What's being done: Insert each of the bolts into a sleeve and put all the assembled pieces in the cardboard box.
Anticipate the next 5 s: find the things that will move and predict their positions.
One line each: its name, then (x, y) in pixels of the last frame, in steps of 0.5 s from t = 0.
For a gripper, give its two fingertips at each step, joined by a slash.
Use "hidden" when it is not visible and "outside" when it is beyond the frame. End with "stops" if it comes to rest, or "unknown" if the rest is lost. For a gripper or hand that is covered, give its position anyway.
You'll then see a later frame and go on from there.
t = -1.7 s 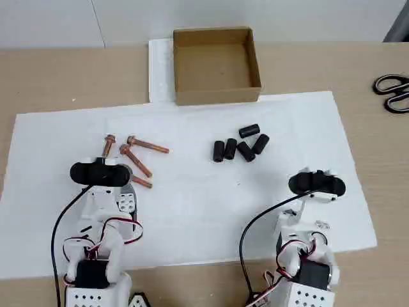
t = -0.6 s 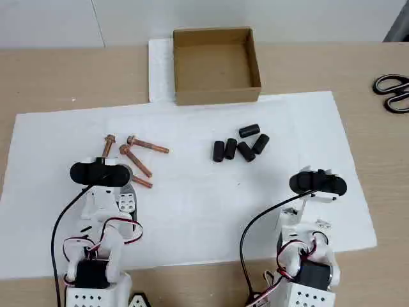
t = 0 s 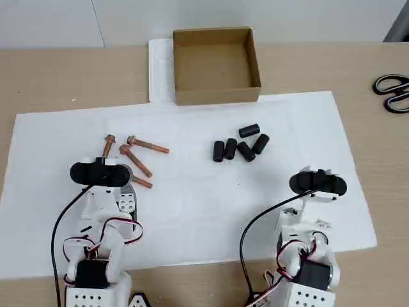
left gripper: (115, 170)/(123, 169) (115, 170)/(123, 169) (115, 170)/(123, 169) (115, 170)/(123, 169) (115, 170)/(123, 169) (115, 170)/(123, 169) (115, 170)/(123, 169) (115, 170)/(123, 169) (115, 170)/(123, 169) (118, 171)/(126, 170) (135, 174)/(143, 174)

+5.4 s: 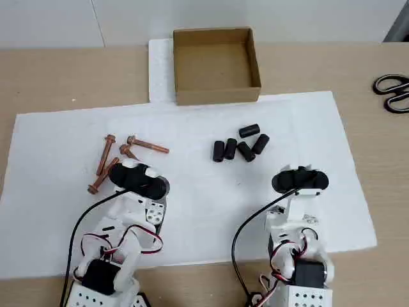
left gripper: (153, 179)/(160, 180) (144, 160)/(151, 161) (134, 142)/(142, 142) (130, 134)/(138, 135) (129, 158)/(137, 160) (128, 167)/(135, 170) stops
right gripper: (286, 186)/(293, 186) (288, 180)/(295, 180) (291, 173)/(298, 173) (288, 166)/(295, 166) (273, 159)/(280, 159) (262, 151)/(270, 152) (265, 145)/(279, 149) (262, 132)/(281, 139) (254, 133)/(273, 139) (253, 136)/(272, 143) (253, 137)/(272, 144)

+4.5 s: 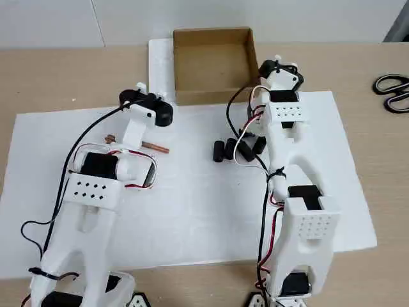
black sleeve: (261, 144) (261, 145) (260, 145) (260, 146) (259, 146) (256, 146) (256, 146) (256, 145) (252, 144) (248, 139) (250, 131)
left gripper: (125, 167)/(132, 169) (125, 168)/(132, 171) (126, 170)/(133, 172) (127, 171)/(134, 173) (127, 171)/(134, 173) (127, 171)/(134, 173) (127, 171)/(134, 173) (127, 171)/(134, 173) (127, 171)/(134, 173) (126, 162)/(133, 165) (125, 141)/(132, 143)
right gripper: (253, 136)/(272, 143) (253, 137)/(272, 144) (254, 138)/(272, 145) (254, 138)/(271, 145) (253, 138)/(269, 145) (251, 141)/(263, 145) (251, 140)/(263, 144) (251, 140)/(263, 143) (247, 138)/(259, 142) (243, 134)/(255, 137) (244, 126)/(256, 129)

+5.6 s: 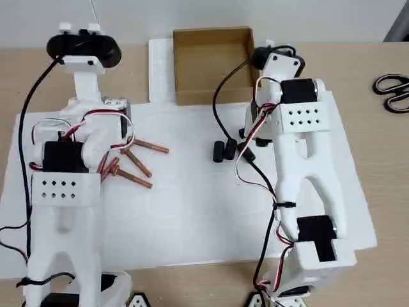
left gripper: (105, 120)/(113, 120) (107, 132)/(119, 132) (99, 143)/(117, 144) (92, 143)/(111, 145) (91, 142)/(110, 144) (92, 142)/(110, 145) (95, 145)/(114, 148) (97, 145)/(115, 148) (98, 143)/(116, 147) (100, 142)/(117, 145) (104, 141)/(116, 144)
right gripper: (257, 132)/(269, 136) (266, 141)/(279, 142) (267, 157)/(280, 158) (266, 161)/(278, 161) stops

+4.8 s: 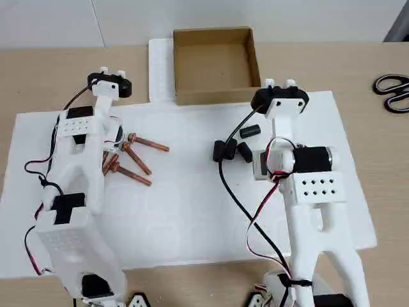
copper bolt: (107, 151) (107, 150) (112, 134) (117, 115) (121, 117) (122, 132) (124, 147) (141, 157) (147, 158) (162, 164) (161, 159)
black sleeve: hidden hidden hidden (274, 151) (266, 154) (253, 159) (239, 164) (213, 178) (197, 194) (190, 200) (182, 193)
left gripper: (104, 141)/(117, 145) (105, 141)/(114, 143) (109, 125)/(119, 127) (114, 105)/(125, 107) (114, 105)/(126, 107) (112, 119)/(125, 119) (110, 133)/(123, 132) (126, 142)/(140, 141) (131, 143)/(146, 141) (148, 148)/(162, 147) (146, 145)/(161, 142)
right gripper: (265, 162)/(277, 162) (265, 162)/(277, 162) (266, 160)/(279, 159) (267, 157)/(280, 156) (259, 158)/(273, 157) (245, 164)/(260, 161) (231, 169)/(246, 165) (204, 182)/(220, 176) (190, 200)/(204, 193) (183, 206)/(197, 198) (175, 199)/(190, 190)

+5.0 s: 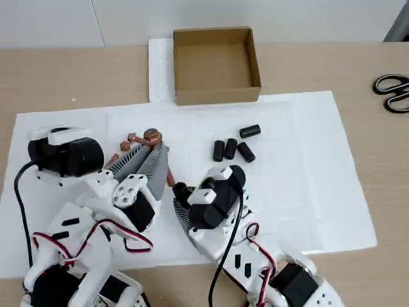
copper bolt: (161, 159) (164, 154) (167, 155) (169, 156) (172, 160) (178, 171) (183, 182) (184, 184) (185, 186) (185, 186) (200, 177)
black sleeve: (182, 193) (177, 194) (179, 192) (180, 190) (181, 189) hidden hidden hidden hidden hidden (202, 171)
left gripper: (146, 145)/(161, 142) (150, 140)/(165, 138) (153, 141)/(167, 140) (156, 142)/(170, 141) (159, 145)/(173, 145) (167, 157)/(181, 158) (174, 168)/(188, 171) (172, 165)/(193, 171) (170, 162)/(198, 170) (168, 154)/(198, 162) (150, 123)/(181, 125)
right gripper: (175, 199)/(190, 190) (169, 200)/(185, 190) (171, 198)/(186, 187) (173, 196)/(187, 184) (174, 194)/(189, 181) (176, 192)/(190, 179) (178, 189)/(192, 176) (178, 189)/(192, 176) (178, 189)/(192, 176) (179, 188)/(193, 175) (190, 176)/(206, 166)

